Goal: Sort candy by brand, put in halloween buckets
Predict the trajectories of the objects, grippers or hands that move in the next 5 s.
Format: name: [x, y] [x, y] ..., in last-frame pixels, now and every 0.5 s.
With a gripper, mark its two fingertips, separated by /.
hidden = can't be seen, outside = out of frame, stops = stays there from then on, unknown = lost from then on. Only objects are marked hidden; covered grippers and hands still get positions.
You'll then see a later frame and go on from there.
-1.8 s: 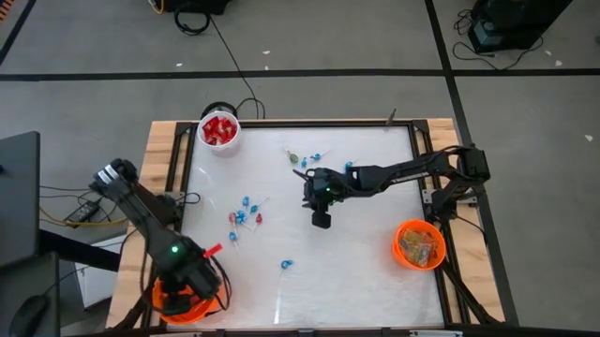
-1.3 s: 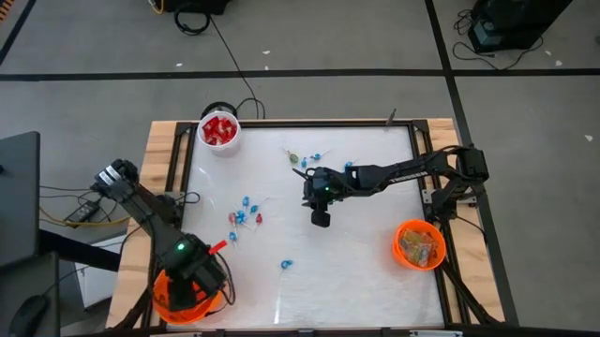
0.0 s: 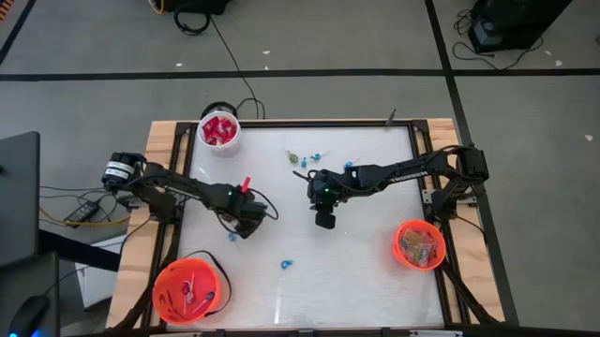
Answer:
blue lollipop: hidden hidden [245, 227] [246, 227] hidden [259, 216] stops
robot's left gripper: [229, 207]/[242, 221] [229, 212]/[236, 227] [228, 211]/[231, 226] [231, 217]/[232, 224] [230, 214]/[232, 222] [204, 256]/[206, 264] [181, 271]/[184, 281] [206, 249]/[209, 265] [237, 221]/[242, 235] [229, 225]/[240, 233] [230, 235]/[242, 241]

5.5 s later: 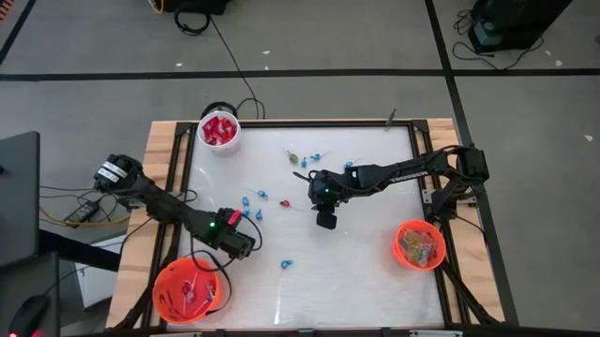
robot's left gripper: [231, 235]/[240, 239] [235, 231]/[239, 234] [211, 236]/[214, 242] [189, 268]/[192, 275] [202, 258]/[207, 273] [234, 209]/[240, 223] [241, 201]/[246, 214] [246, 207]/[249, 218] [245, 210]/[246, 213] [231, 230]/[232, 234] [205, 272]/[206, 276]

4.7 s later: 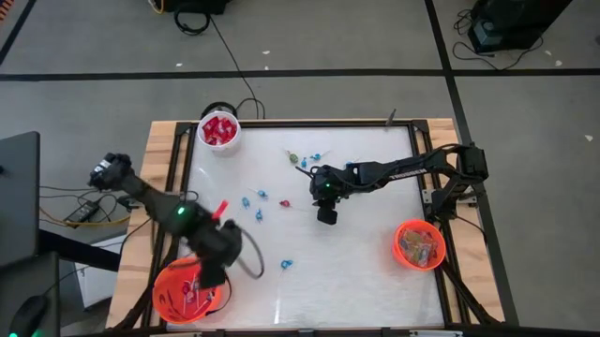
robot's left gripper: [220, 257]/[221, 261] [206, 268]/[207, 275] [233, 228]/[236, 241] [263, 197]/[267, 207] [264, 187]/[265, 198] [262, 187]/[263, 196] [264, 189]/[265, 194] [260, 211]/[261, 217] [235, 242]/[235, 248] [203, 273]/[204, 279] [198, 277]/[199, 287]
robot's right gripper: [314, 206]/[314, 201] [314, 207]/[314, 201] [313, 205]/[314, 200] [315, 206]/[315, 200] [315, 205]/[316, 200] [315, 205]/[316, 200] [315, 205]/[316, 200] [313, 203]/[314, 198] [300, 197]/[301, 190] [290, 206]/[292, 199] [292, 208]/[293, 201]

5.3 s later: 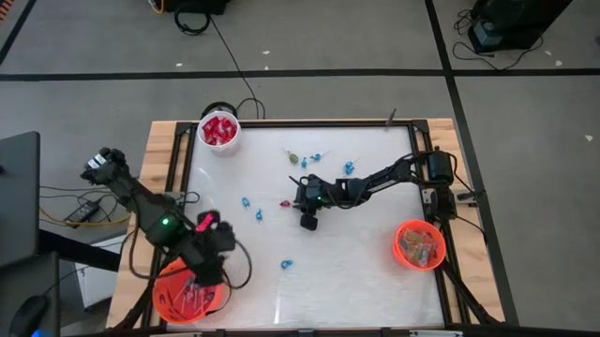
red lollipop: [287, 204] [286, 208] [284, 206] [280, 212] [278, 215] [276, 215] [272, 215] hidden hidden hidden hidden
robot's left gripper: [227, 247]/[228, 258] [267, 221]/[268, 230] [274, 207]/[276, 216] [272, 207]/[274, 216] [277, 207]/[280, 221] [278, 211]/[279, 217] [277, 210]/[279, 215] [253, 217]/[254, 222] [217, 238]/[217, 245] [196, 269]/[197, 275] [195, 279]/[195, 290]
robot's right gripper: [293, 207]/[294, 202] [295, 208]/[295, 206] [293, 206]/[293, 206] [289, 211]/[289, 211] [285, 215]/[285, 215] [285, 215]/[285, 215] [285, 211]/[286, 207] [307, 186]/[310, 180] [324, 163]/[325, 155] [322, 161]/[323, 152] [321, 162]/[321, 162]

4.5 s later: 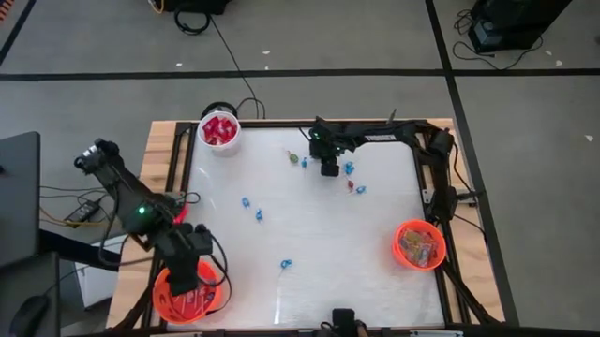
blue lollipop: [304, 164] [304, 164] [281, 176] [265, 191] [264, 195] [264, 195] [264, 195] [265, 196] [266, 203] [267, 210] [268, 215]
blue lollipop: hidden [316, 158] [292, 190] [272, 220] [278, 247] stops
robot's left gripper: [196, 269]/[197, 275] [195, 279]/[195, 290] [218, 254]/[218, 269] [254, 237]/[255, 253] [256, 214]/[261, 234] [257, 218]/[261, 236] [256, 204]/[263, 221] [256, 199]/[264, 216] [257, 198]/[265, 214] [259, 197]/[267, 213] [273, 210]/[275, 224]
robot's right gripper: [322, 161]/[323, 152] [321, 162]/[321, 162] [303, 192]/[303, 192] [282, 220]/[282, 220] [276, 228]/[276, 228] [272, 224]/[273, 218] [271, 200]/[274, 191] [275, 199]/[276, 194] [278, 195]/[278, 195] [278, 211]/[278, 211] [282, 215]/[282, 215]

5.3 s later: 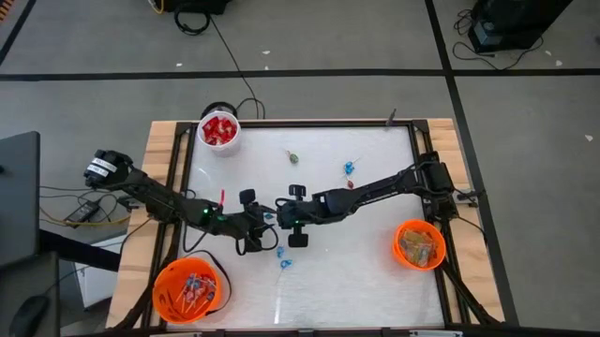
blue lollipop: hidden hidden hidden [258, 217] [256, 217] [256, 215] [255, 214] [255, 212] [262, 214] [272, 223] [279, 233]
blue lollipop: [269, 216] [269, 217] hidden hidden hidden hidden hidden hidden hidden hidden [200, 290]
robot's left gripper: [273, 211]/[275, 224] [273, 212]/[274, 223] [263, 214]/[264, 219] [214, 257]/[213, 263] [191, 281]/[191, 288] [197, 269]/[197, 282] [207, 252]/[207, 265] [214, 245]/[215, 258] [229, 240]/[231, 252] [254, 233]/[256, 245] [269, 228]/[270, 239]
robot's right gripper: [283, 217]/[283, 217] [283, 219]/[283, 219] [275, 223]/[275, 218] [261, 227]/[264, 216] [257, 227]/[260, 218] [262, 220]/[263, 219] [256, 222]/[261, 209] [260, 217]/[263, 209] [265, 216]/[265, 215] [282, 225]/[282, 224] [282, 235]/[282, 235]

